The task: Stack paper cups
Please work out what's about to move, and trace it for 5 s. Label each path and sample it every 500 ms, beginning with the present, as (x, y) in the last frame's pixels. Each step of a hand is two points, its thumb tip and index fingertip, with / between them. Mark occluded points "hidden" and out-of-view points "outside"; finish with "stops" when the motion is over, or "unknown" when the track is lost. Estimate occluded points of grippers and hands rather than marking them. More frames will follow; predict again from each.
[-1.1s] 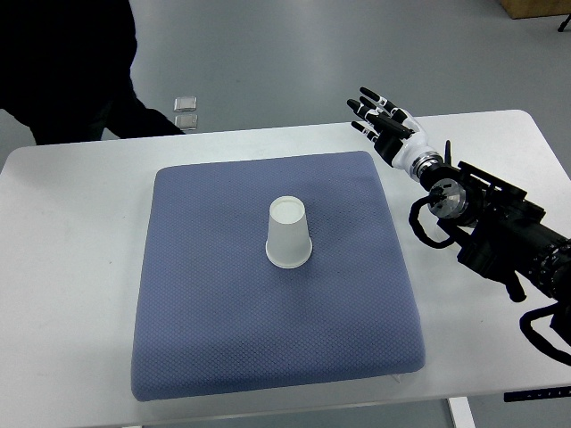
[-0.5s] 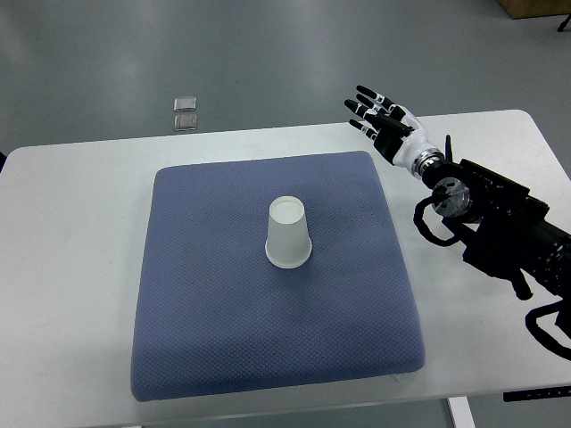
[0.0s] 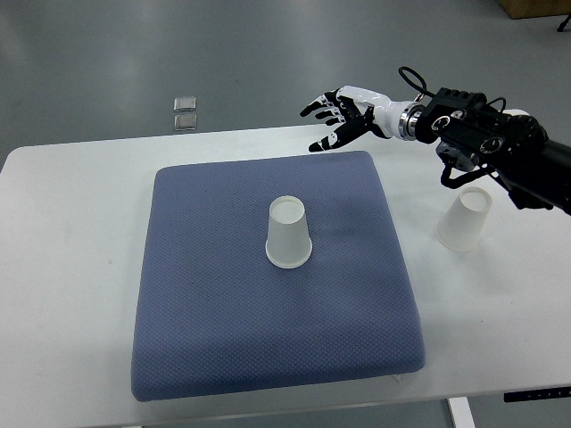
white paper cup: (464, 220) (464, 220) (464, 220) (464, 220) (464, 220) (464, 220) (464, 221) (465, 222) (463, 216) (459, 186) (448, 93)
black and white robot hand: (310, 149)/(302, 114) (404, 176)/(373, 158) (450, 160)/(414, 140) (474, 159)/(443, 136) (485, 200)/(465, 174) (478, 216)/(465, 187) (478, 220)/(464, 190) (481, 225)/(470, 189) (478, 218)/(468, 183) (475, 186)/(464, 152) (470, 87)/(450, 48)

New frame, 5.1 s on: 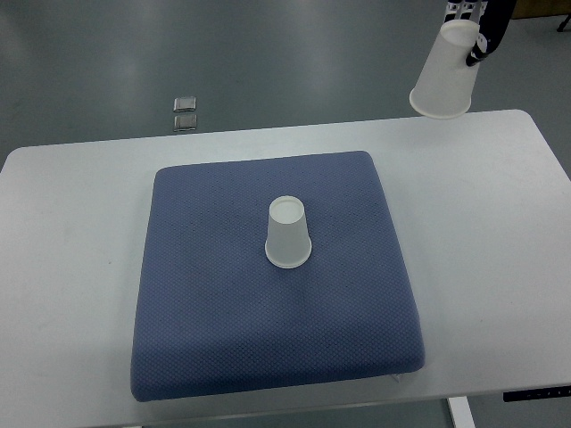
white paper cup: (445, 70) (359, 75) (249, 143) (277, 164) (288, 179) (291, 186) (291, 194) (292, 203) (289, 222) (287, 229) (287, 229)
black and white robot hand: (469, 63)/(447, 23) (384, 66)/(354, 22) (271, 135)/(235, 95) (296, 157)/(265, 122) (307, 173)/(278, 141) (310, 181)/(282, 149) (311, 190)/(284, 159) (312, 200)/(286, 168) (299, 217)/(272, 186) (266, 174)/(246, 140) (296, 84)/(296, 57)

